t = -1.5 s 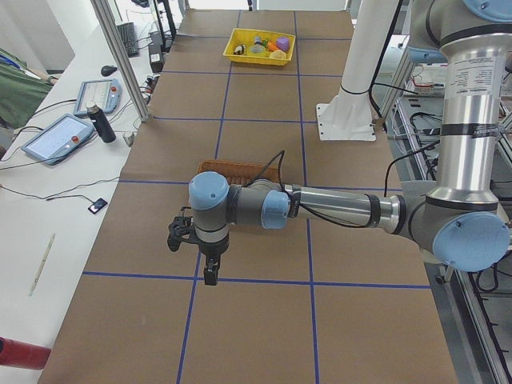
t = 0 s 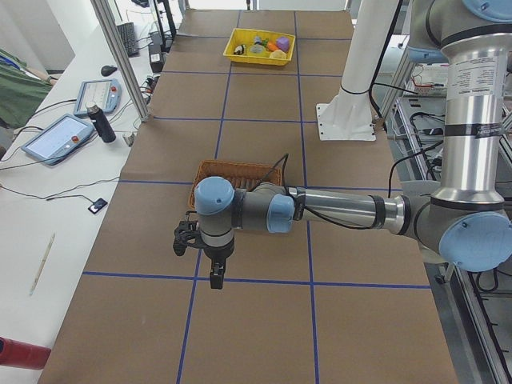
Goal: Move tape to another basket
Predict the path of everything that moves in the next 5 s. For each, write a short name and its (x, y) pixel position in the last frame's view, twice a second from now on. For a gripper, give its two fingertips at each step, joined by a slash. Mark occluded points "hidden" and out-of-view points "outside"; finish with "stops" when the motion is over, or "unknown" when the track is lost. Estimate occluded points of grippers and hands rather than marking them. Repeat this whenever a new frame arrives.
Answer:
yellow tape roll: (257, 51) (257, 51) (257, 51) (257, 51) (257, 51) (257, 51) (257, 51) (257, 51) (256, 50) (253, 46) (249, 41)
robot's left gripper: (219, 285)/(223, 257) (216, 272)/(222, 244) (208, 266)/(214, 238) (207, 268)/(213, 241) (207, 270)/(214, 242) (207, 270)/(214, 242) stops
robot's right gripper: (249, 13)/(247, 7) (244, 14)/(241, 7) (243, 17)/(239, 11) (249, 28)/(242, 24) (255, 41)/(247, 37) (256, 45)/(248, 41) (256, 49)/(249, 45) (257, 52)/(249, 48) (256, 55)/(249, 51) (253, 55)/(251, 54) (247, 45)/(246, 44)

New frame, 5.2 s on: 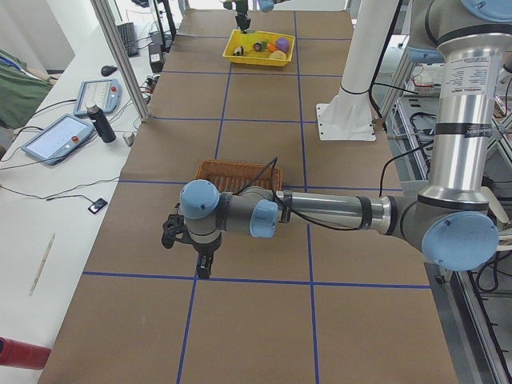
yellow tape roll: (247, 38) (243, 47) (239, 56) (238, 66) (245, 72) (252, 72) (259, 70) (266, 67) (272, 60) (277, 55) (282, 50)
robot's left gripper: (207, 273)/(213, 245) (194, 262)/(203, 235) (173, 267)/(188, 242) (167, 259)/(178, 231) (166, 248)/(174, 219) (177, 218)/(181, 189) (192, 172)/(192, 144) (214, 132)/(213, 104) (233, 104)/(231, 78) (251, 78)/(249, 54) (262, 65)/(258, 44)
robot's right gripper: (245, 39)/(243, 39) (234, 39)/(233, 39) (230, 51)/(229, 50) (238, 69)/(237, 68) (243, 77)/(243, 77) (251, 79)/(250, 80) (257, 78)/(256, 80) (264, 76)/(264, 79) (270, 69)/(269, 73) (275, 61)/(274, 65) (281, 57)/(280, 61)

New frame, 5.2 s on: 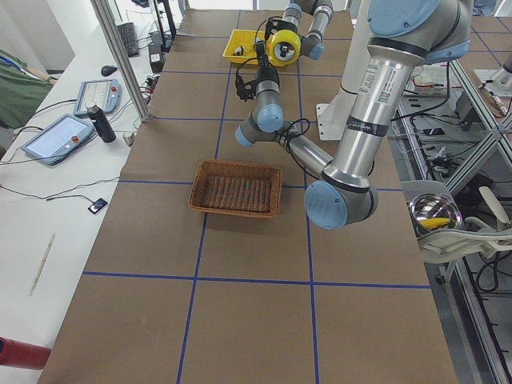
robot's left gripper: (265, 63)/(261, 43) (270, 61)/(265, 40) (273, 60)/(268, 41) (276, 58)/(271, 38) (280, 58)/(275, 38) (282, 55)/(277, 38) (284, 53)/(279, 37) (284, 50)/(280, 37) (284, 48)/(280, 38) (283, 46)/(281, 41) (283, 47)/(281, 42)

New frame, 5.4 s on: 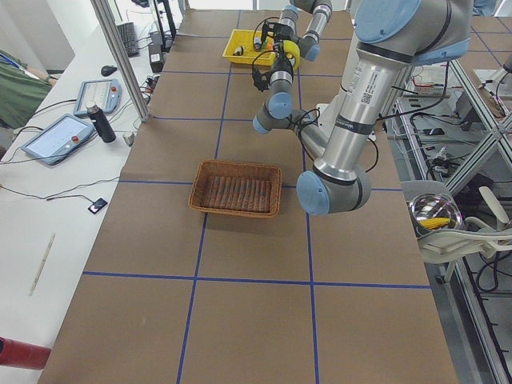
yellow tape roll: (286, 56) (278, 57) (254, 67) (227, 81) (213, 107) (206, 131) (215, 151) (225, 171) (231, 185) (234, 190) (235, 191)
robot's left gripper: (282, 48)/(281, 43) (277, 49)/(275, 44) (255, 54)/(254, 49) (228, 70)/(229, 65) (203, 96)/(204, 91) (207, 131)/(209, 127) (223, 162)/(225, 158) (230, 176)/(231, 173) (232, 180)/(233, 176) (233, 181)/(236, 171) (220, 175)/(225, 159)
robot's right gripper: (278, 52)/(274, 70) (267, 49)/(263, 64) (235, 36)/(233, 46) (213, 30)/(211, 32) (209, 28)/(207, 23) (221, 25)/(216, 17) (233, 24)/(229, 16) (238, 20)/(234, 13) stops

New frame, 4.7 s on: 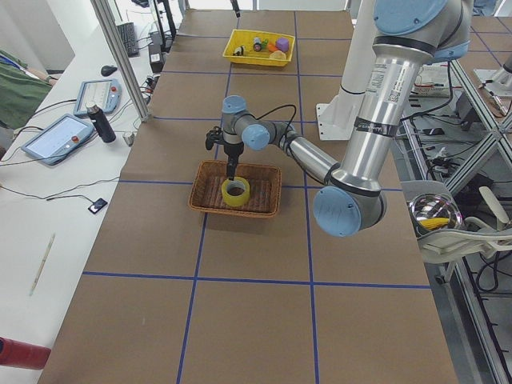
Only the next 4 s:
robot's left gripper: (231, 180)/(235, 166) (210, 177)/(216, 161) (183, 204)/(194, 185) (193, 250)/(203, 225) (215, 276)/(222, 248) (233, 287)/(237, 258) stops
robot's right gripper: (239, 20)/(235, 13) (238, 19)/(234, 13) (236, 15)/(231, 8) (240, 16)/(238, 9) (246, 15)/(246, 8) (249, 12)/(249, 5) stops

